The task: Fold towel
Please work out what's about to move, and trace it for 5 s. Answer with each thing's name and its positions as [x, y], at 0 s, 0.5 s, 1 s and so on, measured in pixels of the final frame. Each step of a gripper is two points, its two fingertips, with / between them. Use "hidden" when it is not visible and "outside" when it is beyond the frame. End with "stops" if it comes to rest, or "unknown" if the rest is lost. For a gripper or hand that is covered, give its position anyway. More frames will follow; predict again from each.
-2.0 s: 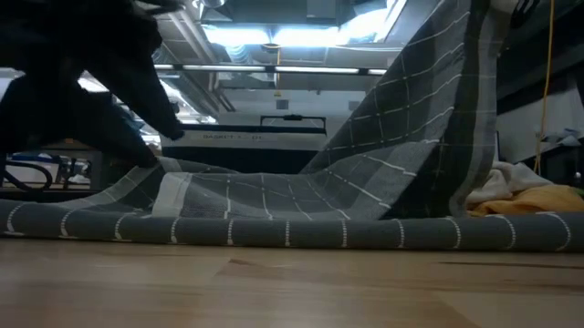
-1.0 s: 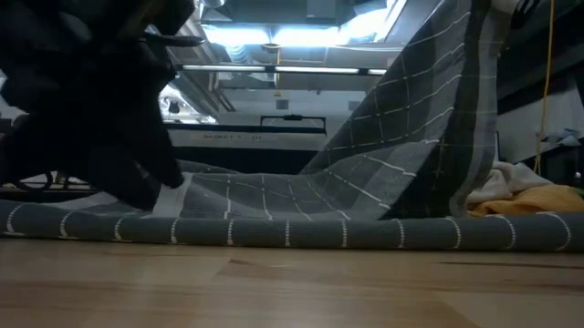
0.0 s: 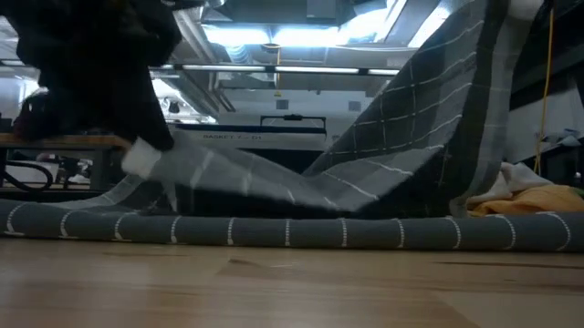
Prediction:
gray checked towel: [347, 173] [330, 173] [313, 179] [297, 164] [306, 153] [298, 199] [297, 208] stops
left gripper: [168, 149]/[155, 149] outside outside outside outside outside outside outside [60, 111]/[52, 111] [142, 130]/[134, 130] [177, 156]/[169, 157]
right gripper: outside outside [555, 103]/[546, 93] [551, 96]/[543, 86] [541, 59]/[534, 49] outside outside outside outside [569, 178]/[558, 174] [571, 183]/[564, 178]

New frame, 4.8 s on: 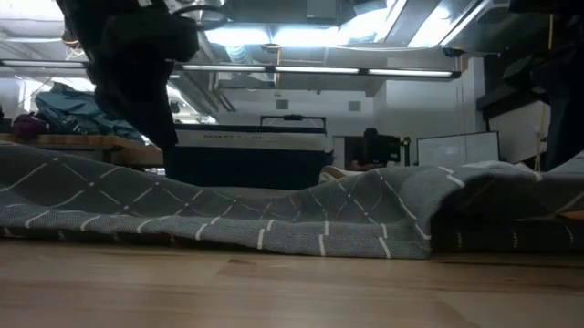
left gripper: [173, 148]/[166, 149] [182, 169]/[173, 169] [173, 182]/[164, 179] [164, 186]/[155, 182] [159, 186]/[150, 183] [161, 187]/[152, 183] [137, 192]/[130, 188] [122, 191]/[115, 187] [123, 183]/[114, 179] [109, 140]/[102, 138] [128, 168]/[119, 165]
right gripper: [562, 183]/[550, 179] [582, 182]/[582, 178] outside outside outside [518, 165]/[509, 161] [528, 188]/[516, 184] [537, 206]/[523, 200] stops

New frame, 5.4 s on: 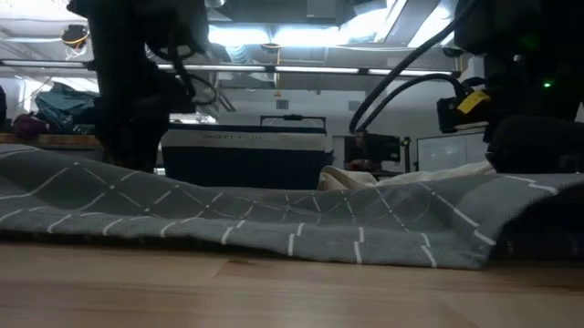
left gripper: [144, 190]/[133, 187] [161, 194]/[143, 189] [170, 193]/[149, 189] [168, 191]/[150, 187] [167, 188]/[151, 186] [165, 186]/[151, 185] [186, 163]/[174, 163] [206, 140]/[196, 140] [213, 126]/[205, 127] [198, 136]/[191, 136] [178, 182]/[170, 180]
right gripper: [535, 210]/[522, 203] [550, 210]/[537, 203] [550, 210]/[537, 203] [541, 201]/[529, 196] [531, 192]/[521, 188] [522, 183]/[514, 180] [525, 188]/[515, 186] [528, 194]/[517, 191] [523, 199]/[512, 196] [508, 203]/[495, 200] [495, 204]/[484, 200]

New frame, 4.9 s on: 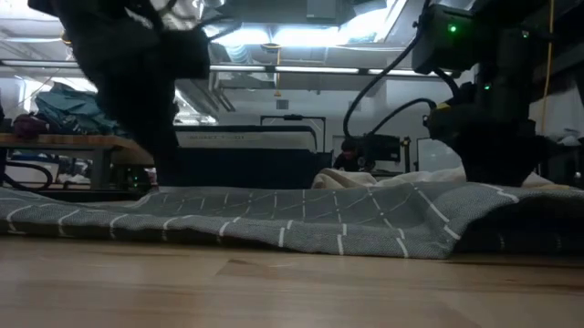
left gripper: [178, 173]/[170, 171] [180, 216]/[169, 214] [179, 217]/[167, 215] [179, 218]/[165, 216] [179, 217]/[165, 215] [180, 211]/[167, 210] [189, 189]/[178, 188] [199, 167]/[190, 166] [204, 153]/[196, 153] stops
right gripper: [496, 204]/[485, 200] [492, 203]/[480, 200] [483, 199]/[473, 196] [481, 198]/[471, 195] [492, 199]/[483, 197] [507, 200]/[496, 198] [530, 196]/[519, 192] [553, 192]/[541, 187] [574, 190]/[566, 185] [582, 191]/[582, 187] outside

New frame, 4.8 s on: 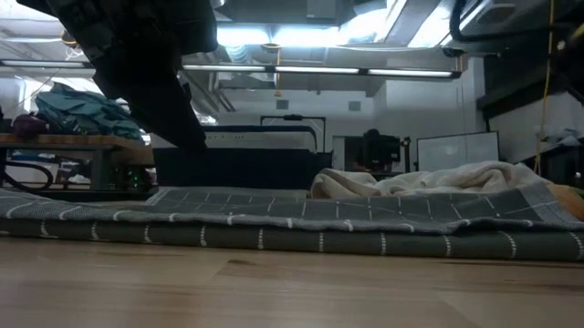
left gripper: [204, 153]/[196, 153] [204, 153]/[196, 153] [203, 153]/[195, 153] [203, 153]/[194, 153] [205, 145]/[197, 146] [207, 137]/[200, 139] [206, 135]/[198, 138] [198, 144]/[190, 147] [193, 150]/[185, 151] [199, 148]/[191, 150] [176, 184]/[166, 184]

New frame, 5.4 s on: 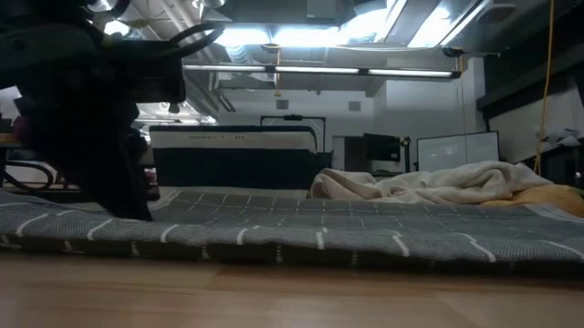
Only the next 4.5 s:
left gripper: [151, 221]/[139, 220] [141, 218]/[127, 216] [130, 215]/[116, 213] [134, 214]/[120, 213] [128, 214]/[114, 212] [110, 213]/[96, 212] [118, 186]/[106, 187] [142, 146]/[134, 150] [142, 148]/[134, 152] [137, 188]/[125, 189]
right gripper: outside outside outside outside [541, 227]/[523, 220] [455, 176]/[451, 195] [345, 93]/[362, 142] [328, 148]/[395, 169] [350, 191]/[452, 180] [390, 213]/[474, 186]

